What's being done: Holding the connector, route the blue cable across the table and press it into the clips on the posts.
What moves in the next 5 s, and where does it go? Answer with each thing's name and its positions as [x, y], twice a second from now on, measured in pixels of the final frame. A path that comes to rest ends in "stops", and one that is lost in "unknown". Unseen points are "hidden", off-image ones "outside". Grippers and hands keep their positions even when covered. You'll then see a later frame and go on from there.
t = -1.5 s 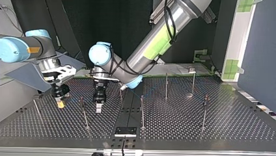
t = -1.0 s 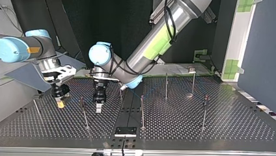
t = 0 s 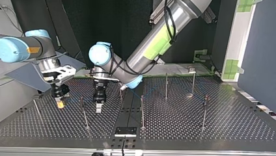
robot's right gripper: [66, 102] [63, 104] [63, 104] [61, 106] stops

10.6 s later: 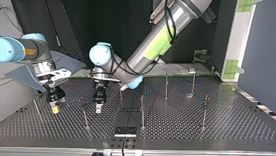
robot's left gripper: [98, 110] [98, 110] [98, 110] [98, 110] [98, 110] [98, 110] [98, 110] [102, 104] [102, 104] [102, 104] [99, 103]
robot's right gripper: [61, 108] [61, 108] [61, 108] [61, 108] [61, 108] [61, 108] [61, 107] [64, 106] [64, 106] [64, 106] [68, 105]

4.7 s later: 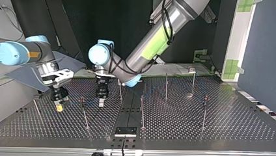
robot's left gripper: [100, 103] [98, 99] [103, 86] [95, 78] [103, 77] [113, 71] [129, 65] [147, 68] [162, 71] [177, 70] [177, 63]
robot's right gripper: [65, 106] [71, 103] [72, 103] [71, 103] [66, 105] [64, 106] [66, 106] [67, 105] stops

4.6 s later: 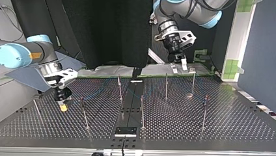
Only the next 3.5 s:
robot's left gripper: [179, 70] [175, 61] [172, 59] [167, 56] [163, 52] stops

